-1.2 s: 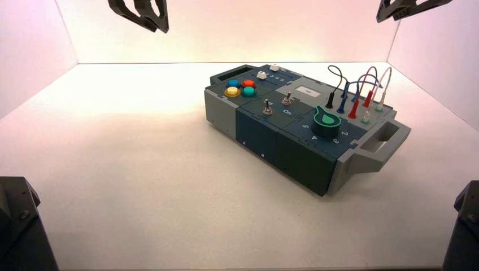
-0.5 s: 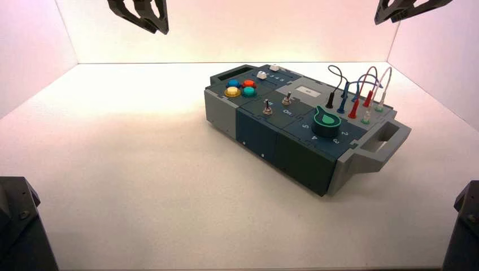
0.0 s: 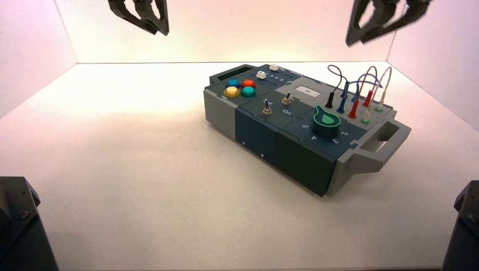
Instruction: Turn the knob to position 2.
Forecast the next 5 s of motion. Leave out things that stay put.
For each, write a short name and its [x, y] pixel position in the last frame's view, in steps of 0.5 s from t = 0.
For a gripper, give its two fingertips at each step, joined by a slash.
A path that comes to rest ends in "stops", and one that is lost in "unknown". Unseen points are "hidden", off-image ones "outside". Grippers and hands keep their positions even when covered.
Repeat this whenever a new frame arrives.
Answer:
left gripper: [165, 35]/[168, 34] [167, 34]/[169, 33] [177, 23]/[179, 22] [186, 13]/[189, 12] [190, 9]/[193, 7] [190, 9]/[193, 8] [190, 10]/[193, 8] [189, 10]/[192, 9] [189, 10]/[192, 9] [189, 9]/[192, 7] [188, 6]/[191, 5]
right gripper: [347, 44]/[350, 46] [358, 40]/[361, 42] [337, 58]/[340, 59] [316, 75]/[319, 76] [302, 92]/[305, 93] [301, 103]/[304, 103] [307, 107]/[310, 107] [317, 109]/[320, 109] [327, 113]/[330, 113] [339, 114]/[342, 114] [349, 119]/[352, 119]

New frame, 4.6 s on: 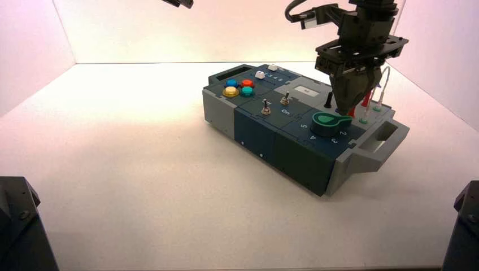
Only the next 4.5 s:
right gripper: [342, 115]/[345, 115] [350, 120]/[353, 120] [352, 122]/[356, 122] [355, 125]/[358, 125] [355, 126]/[358, 126] [354, 114]/[357, 114] [354, 74]/[357, 75] [371, 25]/[374, 27] outside [394, 2]/[396, 4]

